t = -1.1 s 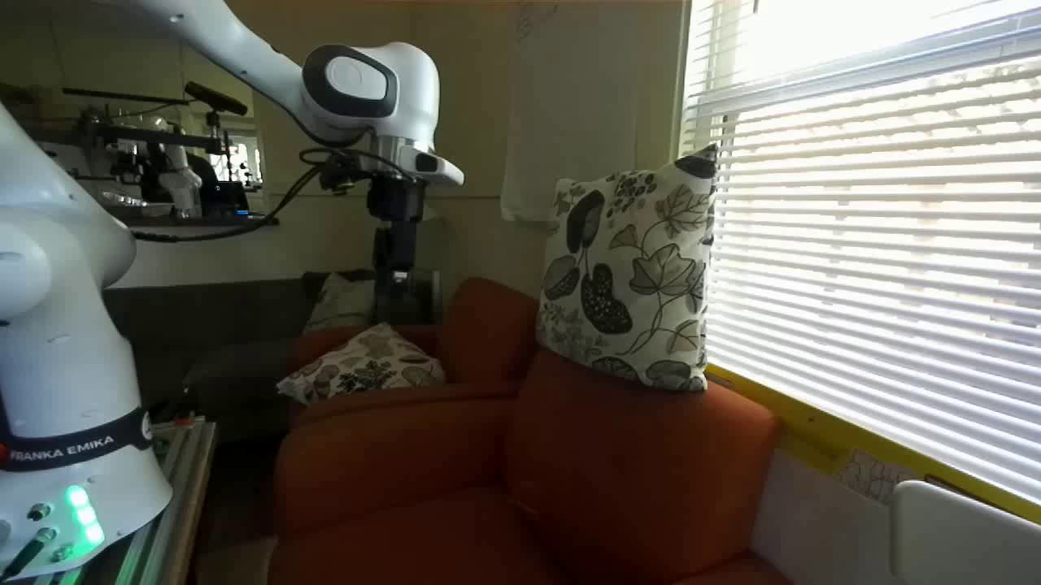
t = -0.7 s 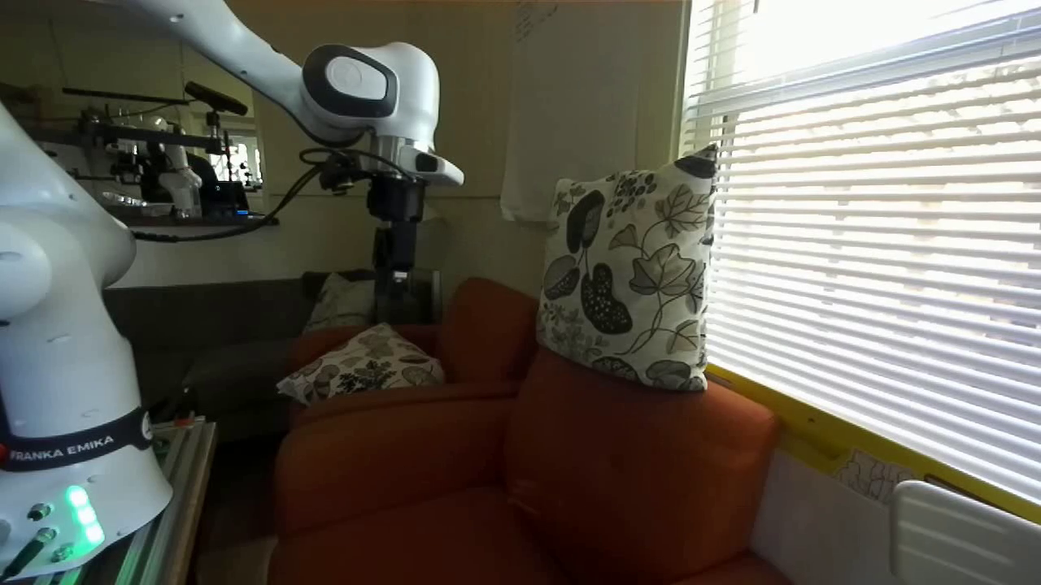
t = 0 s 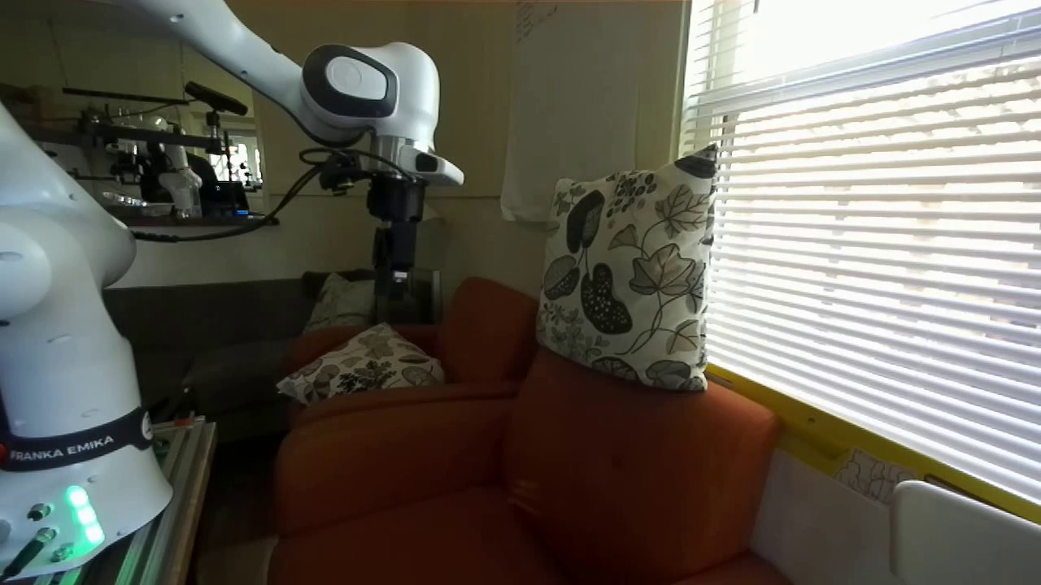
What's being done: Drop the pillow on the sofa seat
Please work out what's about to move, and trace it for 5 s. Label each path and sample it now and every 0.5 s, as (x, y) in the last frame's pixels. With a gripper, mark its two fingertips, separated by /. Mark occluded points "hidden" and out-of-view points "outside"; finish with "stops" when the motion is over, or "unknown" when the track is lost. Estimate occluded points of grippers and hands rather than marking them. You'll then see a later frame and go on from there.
black robot gripper: (384, 278)/(400, 284) (401, 281)/(423, 287) (433, 271)/(455, 278) (435, 271)/(460, 278) (450, 264)/(475, 267) (467, 254)/(493, 254) (503, 224)/(530, 223) (541, 192)/(568, 190) (553, 182)/(581, 179) (585, 165)/(612, 160) (606, 166)/(628, 163)

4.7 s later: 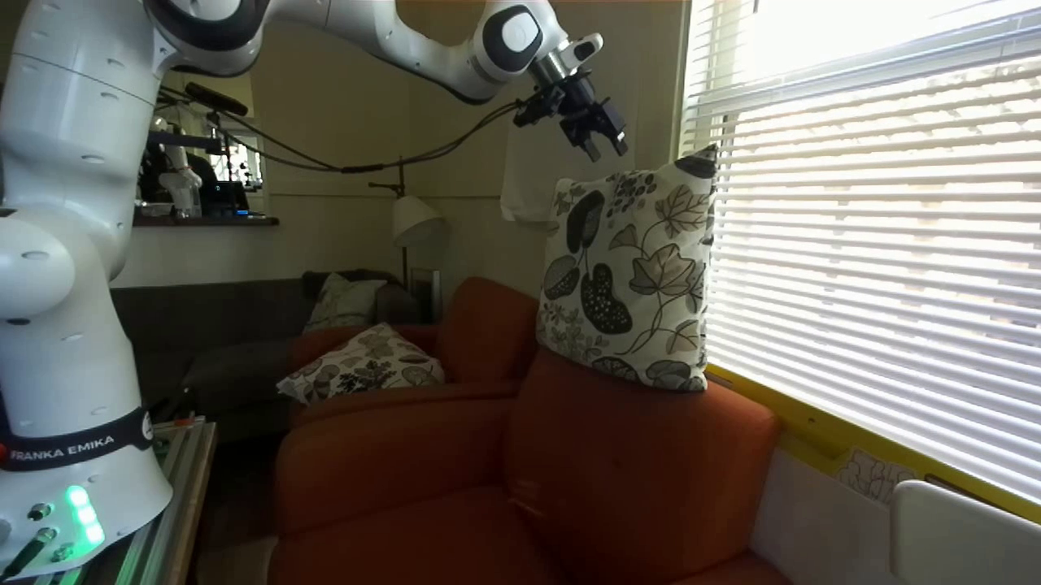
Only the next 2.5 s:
leaf-patterned pillow: (626, 278) (626, 278) (623, 280) (598, 293) (563, 337) (503, 469)
black robot gripper: (595, 159)/(623, 154) (611, 170)/(630, 167) (621, 180)/(633, 179) (598, 189)/(606, 190) (576, 197)/(583, 200) (556, 205)/(568, 205)

